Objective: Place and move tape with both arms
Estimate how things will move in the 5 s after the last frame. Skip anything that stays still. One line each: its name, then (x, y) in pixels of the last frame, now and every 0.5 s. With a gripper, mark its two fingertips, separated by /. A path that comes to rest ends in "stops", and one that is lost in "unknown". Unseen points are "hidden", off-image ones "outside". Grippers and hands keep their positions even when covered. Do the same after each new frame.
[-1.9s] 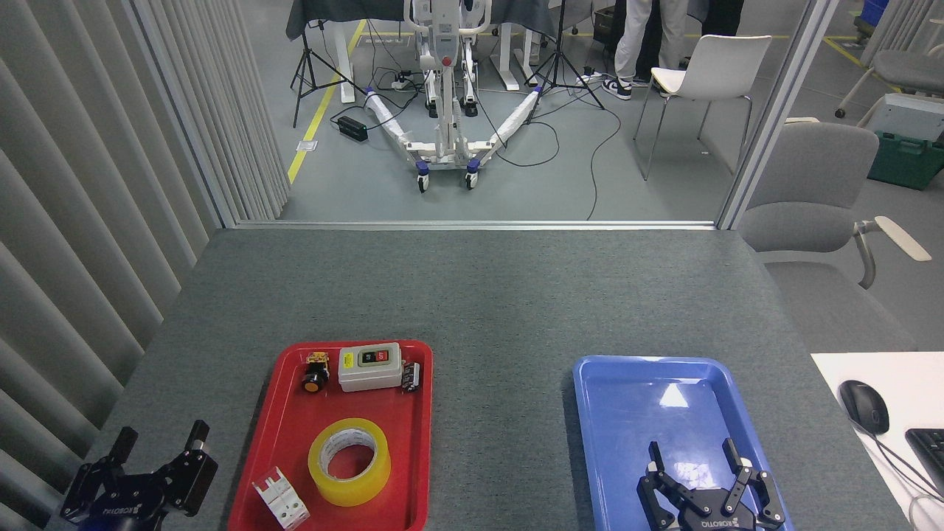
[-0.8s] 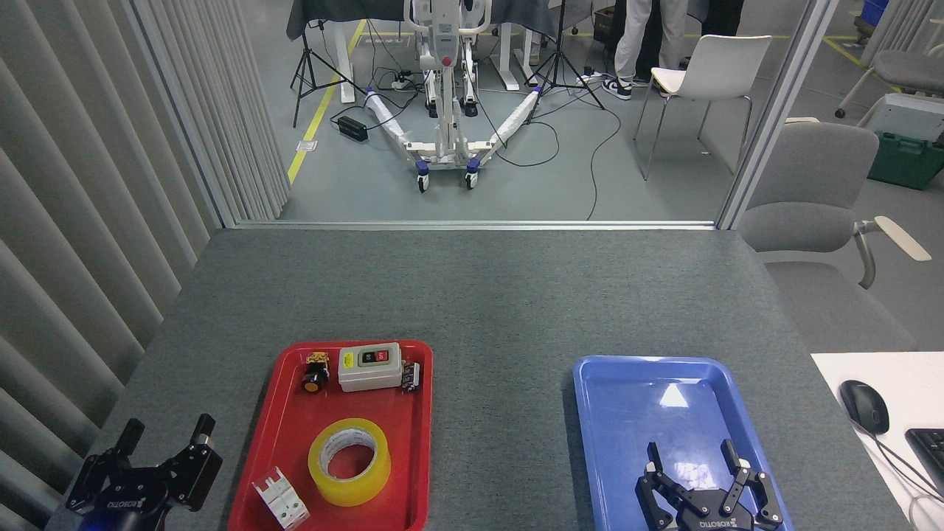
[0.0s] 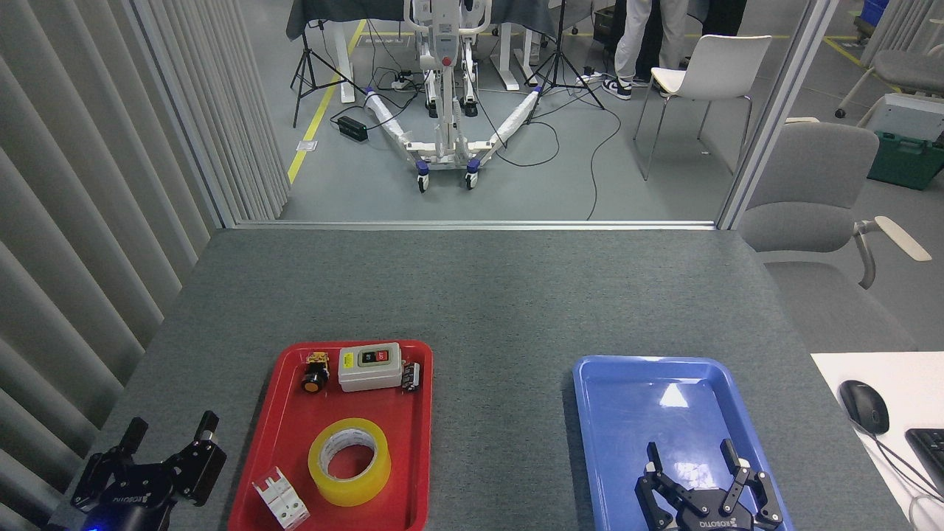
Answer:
yellow tape roll: (350, 462) (350, 462) (350, 462) (350, 462) (350, 462) (350, 462) (350, 462) (350, 462) (372, 457) (432, 401) (472, 387)
robot's left gripper: (142, 417)/(208, 410) (167, 412)/(228, 406) (227, 374)/(277, 402) (284, 381)/(322, 415) (292, 414)/(335, 438) (320, 437)/(364, 456) (313, 430)/(356, 447) (306, 444)/(332, 455) (342, 448)/(342, 448) (425, 385)/(425, 385) (463, 372)/(463, 372)
robot's right gripper: (721, 440)/(653, 443) (722, 440)/(653, 443) (722, 439)/(654, 442) (722, 441)/(654, 444) (722, 441)/(654, 444) (723, 441)/(654, 444) (721, 441)/(653, 445) (721, 441)/(652, 445) (721, 441)/(652, 445) (721, 440)/(652, 445) (677, 444)/(618, 469)

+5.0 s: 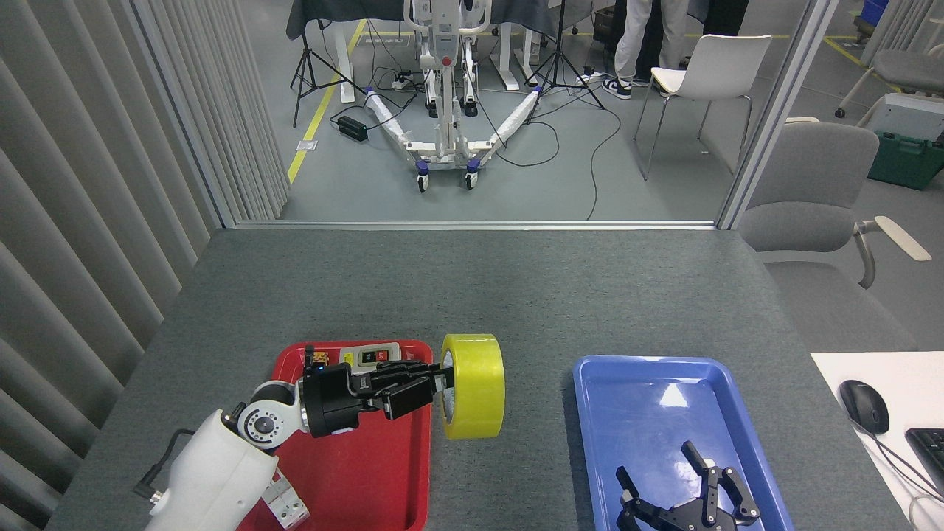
yellow tape roll: (472, 386) (490, 410) (507, 432) (522, 452) (533, 467) (549, 467) (611, 451) (679, 421) (719, 426) (705, 452) (688, 463)
robot's left gripper: (463, 372)/(463, 372) (481, 395)/(481, 395) (497, 414)/(497, 414) (516, 438)/(516, 438) (523, 443)/(523, 443) (510, 440)/(523, 469) (441, 394)/(461, 406) (269, 379)/(320, 382) (205, 402)/(272, 403) (201, 410)/(266, 412) (192, 413)/(259, 416)
robot's right gripper: (679, 444)/(618, 469) (624, 452)/(580, 508) (592, 438)/(553, 504) (556, 458)/outside (527, 485)/(511, 519) (523, 499)/(522, 500) (575, 476)/(575, 476) (635, 436)/(635, 436) (687, 422)/(687, 422) (688, 460)/(660, 463) (700, 452)/(643, 457)

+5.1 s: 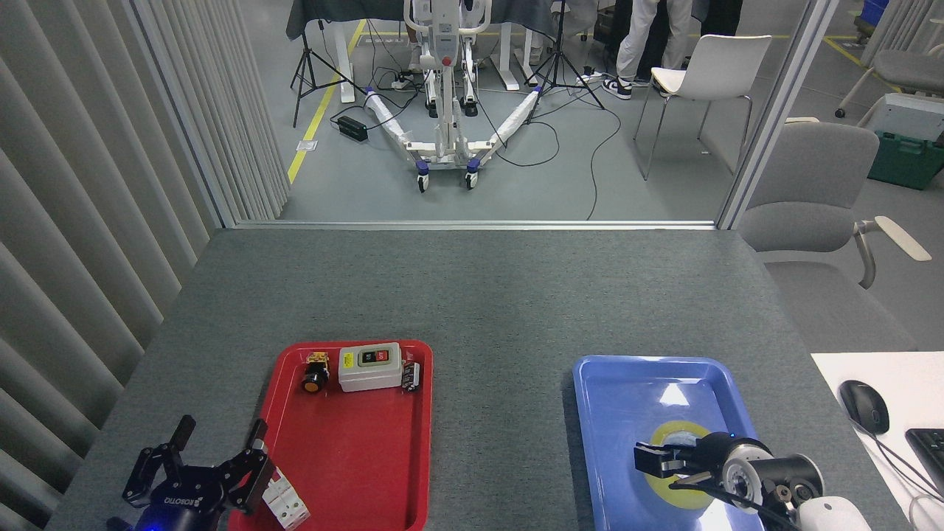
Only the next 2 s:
robot's left gripper: (191, 414)/(258, 417) (184, 414)/(252, 417) (170, 415)/(238, 416) stops
robot's right gripper: (699, 446)/(642, 450) (732, 384)/(668, 387) (744, 437)/(678, 433) (747, 456)/(681, 450) (745, 452)/(677, 447)

